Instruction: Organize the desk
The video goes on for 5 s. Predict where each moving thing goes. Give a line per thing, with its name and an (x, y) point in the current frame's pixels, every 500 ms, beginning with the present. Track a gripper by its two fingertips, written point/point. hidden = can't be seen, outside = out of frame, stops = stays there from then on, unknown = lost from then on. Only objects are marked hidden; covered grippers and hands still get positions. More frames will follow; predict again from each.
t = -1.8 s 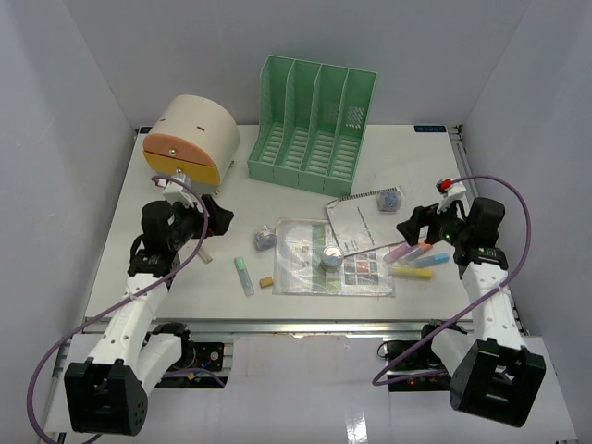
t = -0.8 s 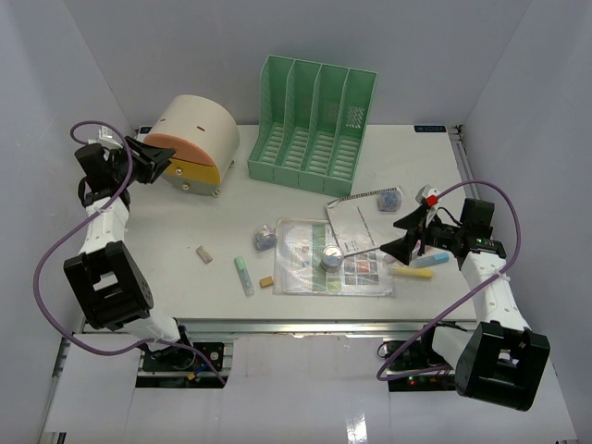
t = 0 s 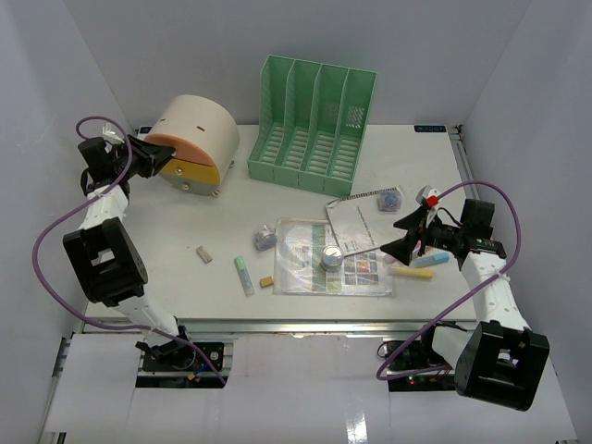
orange drawer: (179, 149) (183, 158) (186, 169) (186, 172) stops
yellow drawer: (182, 168) (187, 173) (191, 178) stops
grey eraser: (204, 254) (204, 254) (204, 254) (204, 254) (204, 254) (204, 254) (204, 254) (204, 254) (204, 254) (210, 255) (222, 255)
robot's left gripper: (172, 154)/(174, 149) (173, 164)/(175, 159) (178, 184)/(180, 180) (179, 195)/(184, 188) (175, 201)/(187, 186) (182, 229)/(199, 215) (204, 263)/(223, 244) (196, 268)/(209, 252) (199, 258)/(207, 250) (203, 254)/(209, 249) (218, 258)/(222, 254)

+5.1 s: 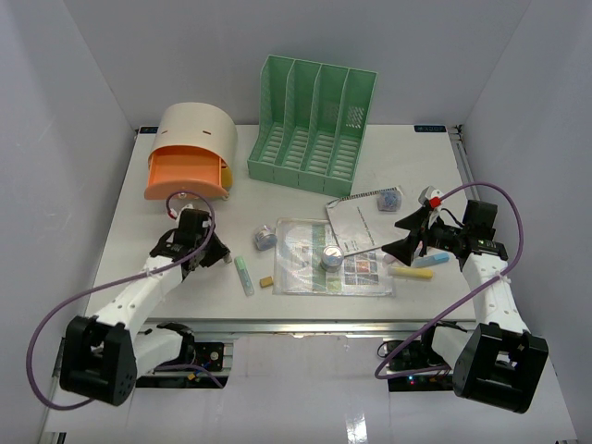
grey eraser: (224, 255) (215, 181) (192, 160) (194, 171) stops
tan eraser: (266, 281) (266, 281) (266, 281) (266, 281) (266, 281) (266, 281) (264, 285) (248, 232) (225, 172) (205, 169) hidden
robot's left gripper: (223, 254)/(227, 251) (223, 173)/(227, 170) (187, 162)/(190, 157) (179, 161)/(194, 143) (170, 180)/(198, 178) (186, 229)/(212, 227) (182, 228)/(209, 226) (176, 228)/(203, 226) (171, 230)/(198, 227) (170, 230)/(198, 227) (185, 228)/(204, 225)
robot's right gripper: (382, 246)/(395, 224) (382, 246)/(395, 224) (382, 246)/(395, 224) (372, 256)/(383, 232) (313, 296)/(299, 266) (272, 294)/(262, 269) (268, 288)/(266, 283) (248, 242)/(247, 235) (224, 163)/(227, 156) (204, 168)/(207, 160) (207, 177)/(219, 144)

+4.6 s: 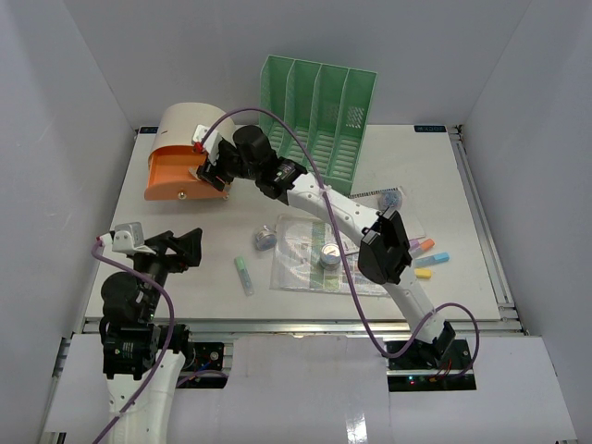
orange drawer: (186, 175) (184, 176) (184, 176) (188, 165) (189, 158) stops
yellow drawer: (191, 178) (191, 178) (191, 178) (191, 178) (191, 178) (191, 178) (191, 178) (191, 179) (190, 188) stops
robot's left gripper: (171, 230)/(198, 227) (194, 229)/(203, 226) (196, 224)/(196, 224) (182, 196)/(193, 172) (181, 187)/(195, 163) (186, 186)/(201, 169) (188, 189)/(198, 177) (191, 182)/(194, 177) (190, 201)/(193, 196) (185, 221)/(200, 204) (195, 217)/(215, 211)
robot's right gripper: (199, 175)/(207, 155) (220, 173)/(231, 138) (312, 245)/(312, 238) (351, 246)/(353, 239) (359, 240)/(361, 233) (362, 241)/(365, 233) stops

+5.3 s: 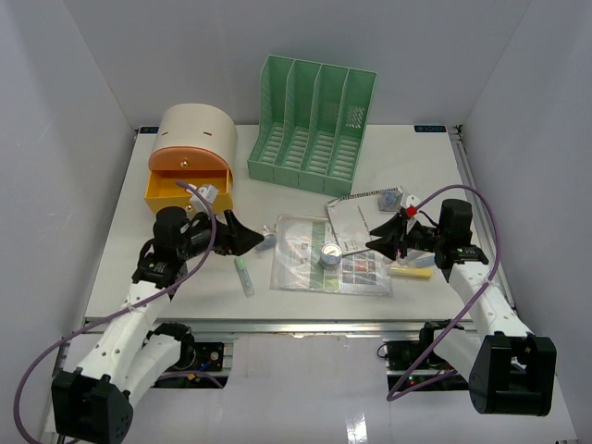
clear jar of clips: (265, 238) hidden hidden hidden hidden (264, 234) hidden hidden hidden (215, 185) (214, 188)
robot's left gripper: (244, 233)/(263, 236) (262, 238)/(290, 233) (253, 244)/(276, 237) (251, 244)/(276, 237) (252, 236)/(278, 225) (248, 238)/(269, 226) (259, 226)/(277, 220) (241, 167)/(262, 165) (199, 170)/(220, 165) (192, 179)/(223, 172) (207, 174)/(237, 171)

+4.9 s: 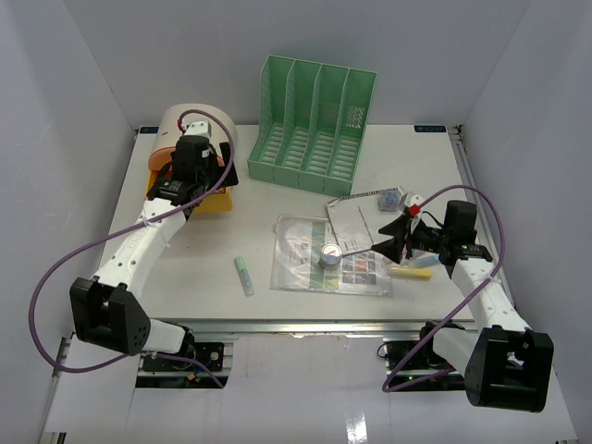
round jar with shiny lid: (330, 256) (330, 256) (330, 256) (327, 253) (292, 226) (216, 193) (187, 189) stops
robot's left gripper: (201, 177)/(232, 172) (227, 212)/(250, 220) (225, 238)/(246, 244) (219, 246)/(241, 252) (198, 250)/(221, 256) (184, 253)/(207, 255) (182, 260)/(203, 262) (181, 262)/(203, 263) (192, 257)/(213, 260) (207, 255)/(226, 257) (211, 255)/(230, 258)
robot's right gripper: (370, 246)/(377, 230) (331, 265)/(342, 240) (324, 262)/(341, 240) (323, 261)/(333, 245) (290, 227)/(291, 205) (206, 193)/(208, 168) (179, 186)/(187, 164) (178, 183)/(191, 153) (295, 149)/(314, 123) (386, 192)/(414, 190) (374, 206)/(402, 207)

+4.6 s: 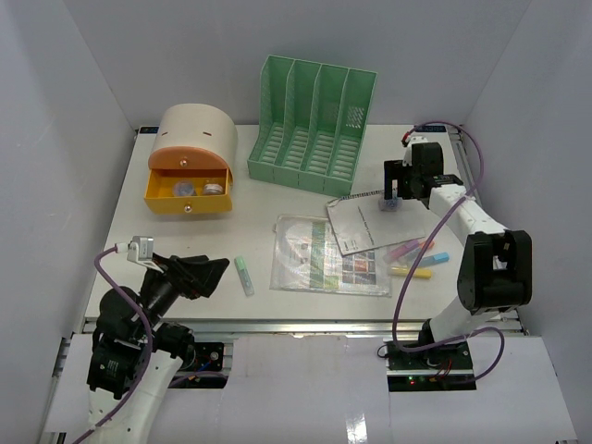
clear jar of blue clips: (389, 201) (377, 205) (364, 210) (341, 229) (318, 251) (308, 249) (301, 246) hidden hidden hidden (165, 193)
robot's left gripper: (207, 255)/(227, 257) (211, 255)/(230, 258) (243, 260)/(257, 255) (274, 257)/(284, 248) (305, 252)/(315, 243) (314, 251)/(321, 245) (290, 235)/(304, 231) (184, 192)/(205, 182) (152, 174)/(173, 164) (143, 179)/(164, 169) (145, 178)/(173, 165)
robot's right gripper: (386, 192)/(414, 191) (375, 206)/(402, 207) (375, 209)/(392, 207) (342, 244)/(346, 226) (320, 264)/(318, 245) (314, 261)/(313, 242) (325, 253)/(328, 220) (347, 263)/(353, 234) (350, 261)/(356, 232) (353, 258)/(360, 230) (354, 258)/(361, 229)

